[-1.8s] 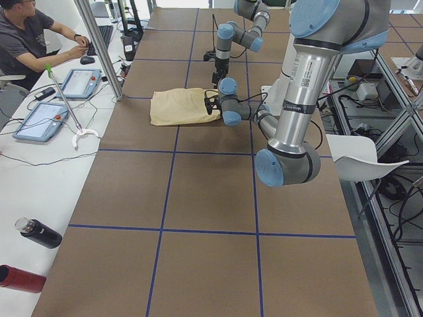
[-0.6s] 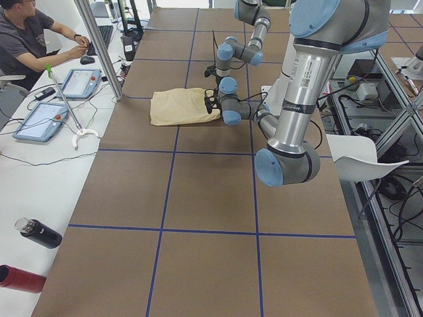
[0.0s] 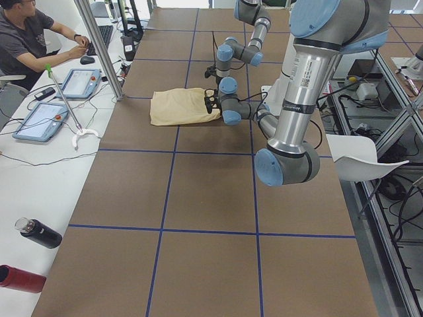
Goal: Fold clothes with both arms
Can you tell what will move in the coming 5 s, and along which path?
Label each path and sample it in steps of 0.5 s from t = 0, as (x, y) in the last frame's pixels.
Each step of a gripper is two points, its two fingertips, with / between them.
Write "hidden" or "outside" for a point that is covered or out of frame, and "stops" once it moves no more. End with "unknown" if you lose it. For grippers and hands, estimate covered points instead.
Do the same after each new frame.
pale yellow garment: (185, 106) (185, 106) (187, 106) (191, 104) (196, 103) (206, 103) (206, 103) (203, 104) (199, 105) (196, 105) (196, 105)
robot's left gripper: (222, 115)/(221, 114) (222, 115)/(221, 114) (221, 114)/(221, 114) (222, 112)/(222, 111) (231, 107)/(231, 106) (247, 102)/(247, 101) (245, 96)/(245, 95) (226, 92)/(226, 91) (200, 96)/(200, 95) (187, 106)/(187, 106) (186, 113)/(186, 112)
robot's right gripper: (218, 102)/(224, 94) (219, 101)/(223, 96) (221, 99)/(221, 98) (224, 93)/(224, 93) (230, 89)/(231, 89) (237, 87)/(238, 87) (231, 83)/(231, 83) (210, 79)/(210, 78) (189, 86)/(190, 85) (184, 88)/(184, 87) (181, 91)/(181, 91)

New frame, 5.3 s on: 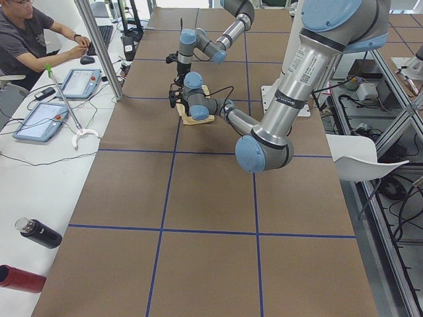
robot's left gripper: (187, 112)/(187, 112) (189, 110)/(189, 109) (189, 110)/(188, 108) (184, 115)/(182, 101) (177, 121)/(175, 106) (170, 134)/(171, 118) (169, 138)/(170, 122) (169, 138)/(170, 122) (169, 139)/(170, 123) (169, 139)/(170, 123) (161, 140)/(164, 124)
robot's right gripper: (180, 91)/(181, 91) (180, 92)/(180, 92) (179, 93)/(181, 92) (173, 90)/(180, 85) (178, 91)/(184, 85) (195, 99)/(197, 90) (198, 105)/(196, 95) (189, 108)/(187, 98) (172, 104)/(171, 94) (161, 99)/(161, 88) (161, 84)/(162, 75)

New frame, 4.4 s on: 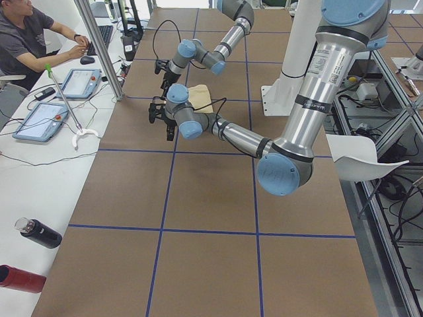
robot's left gripper: (169, 139)/(170, 123) (163, 139)/(165, 123) (149, 151)/(153, 134) (132, 165)/(139, 147) (127, 185)/(136, 167) (122, 204)/(136, 187) (129, 215)/(147, 198) (160, 229)/(173, 208) (178, 233)/(188, 211) (176, 228)/(184, 206) (177, 229)/(183, 206)
robot's right gripper: (162, 99)/(162, 89) (161, 88)/(161, 78) (161, 63)/(162, 55) (171, 46)/(171, 39) (180, 40)/(180, 33) (183, 28)/(182, 21) (189, 13)/(187, 6) (197, 9)/(196, 4) (205, 8)/(204, 3) (209, 9)/(209, 4) (210, 7)/(210, 2)

